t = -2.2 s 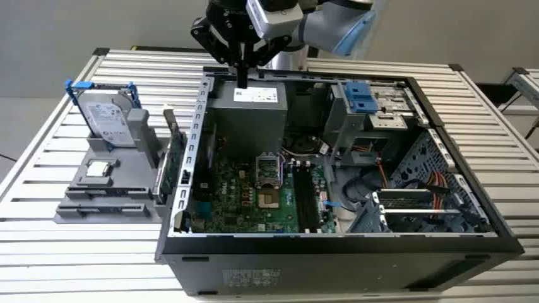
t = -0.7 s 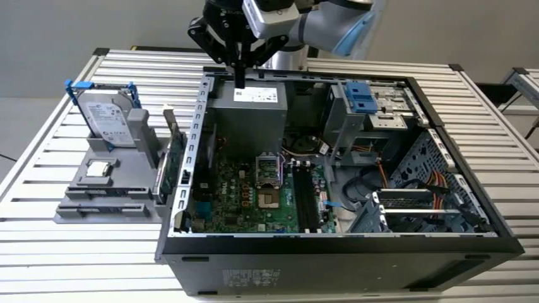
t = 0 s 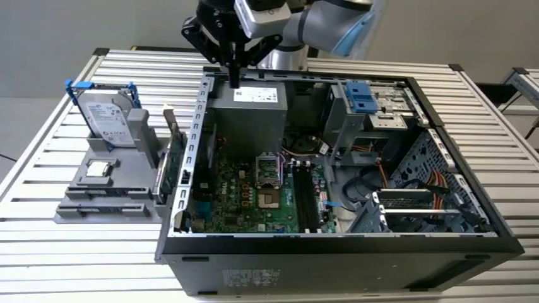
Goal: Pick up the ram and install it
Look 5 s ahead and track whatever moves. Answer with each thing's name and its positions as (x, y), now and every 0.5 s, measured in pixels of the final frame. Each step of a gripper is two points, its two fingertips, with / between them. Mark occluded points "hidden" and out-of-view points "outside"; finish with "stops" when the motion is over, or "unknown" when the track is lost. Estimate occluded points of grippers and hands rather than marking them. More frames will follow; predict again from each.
gripper: (237, 85)/(237, 85) (233, 85)/(233, 85) (230, 85)/(230, 85) (229, 84)/(229, 84) (227, 84)/(227, 84) (226, 84)/(226, 84) (225, 84)/(225, 84) (223, 84)/(223, 84) (221, 84)/(221, 84) (218, 84)/(218, 84) (215, 84)/(215, 84)

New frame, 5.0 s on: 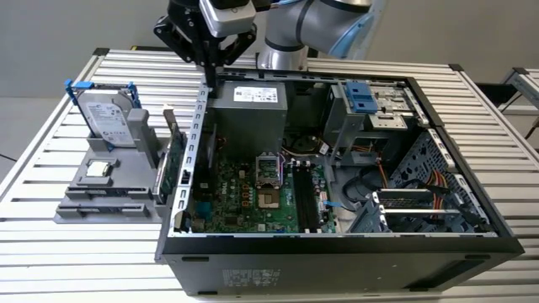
gripper: (215, 84)/(215, 84) (212, 84)/(212, 84) (208, 84)/(208, 84) (203, 84)/(203, 84) (198, 83)/(198, 83) (194, 83)/(194, 83) (190, 83)/(190, 83) (186, 83)/(186, 83) (181, 83)/(181, 83) (176, 83)/(176, 83) (172, 83)/(172, 83)

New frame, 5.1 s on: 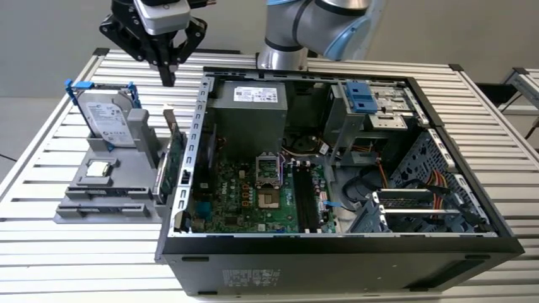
gripper: (172, 83)/(172, 83) (168, 83)/(168, 83) (164, 82)/(164, 82) (161, 82)/(161, 82) (157, 82)/(157, 82) (153, 82)/(153, 82) (148, 82)/(148, 82) (144, 82)/(144, 82) (140, 82)/(140, 82) (136, 82)/(136, 82) (132, 81)/(132, 81)

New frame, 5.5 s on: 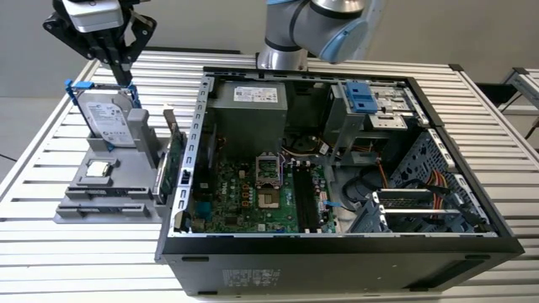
gripper: (127, 81)/(127, 81) (123, 81)/(123, 81) (119, 81)/(119, 81) (114, 81)/(114, 81) (110, 81)/(110, 81) (105, 81)/(105, 81) (101, 80)/(101, 80) (97, 80)/(97, 80) (92, 80)/(92, 80) (87, 80)/(87, 80) (84, 80)/(84, 80)

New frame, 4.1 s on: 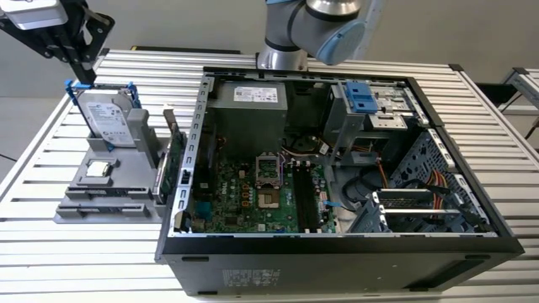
gripper: (91, 80)/(91, 80) (86, 80)/(86, 80) (84, 80)/(84, 80) (84, 80)/(84, 80) (83, 81)/(83, 81) (82, 82)/(82, 82) (81, 85)/(81, 85) (80, 86)/(80, 86) (78, 89)/(78, 89) (77, 92)/(77, 92) (75, 94)/(75, 94)

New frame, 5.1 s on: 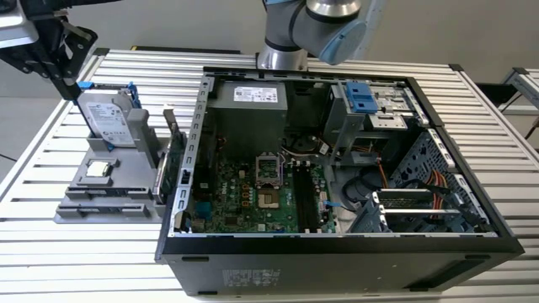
gripper: (75, 95)/(75, 95) (73, 97)/(73, 97) (71, 100)/(71, 100) (69, 104)/(69, 104) (67, 107)/(67, 107) (64, 111)/(64, 111) (62, 115)/(62, 115) (59, 119)/(59, 119) (57, 122)/(57, 122) (55, 126)/(55, 126) (53, 128)/(53, 128)

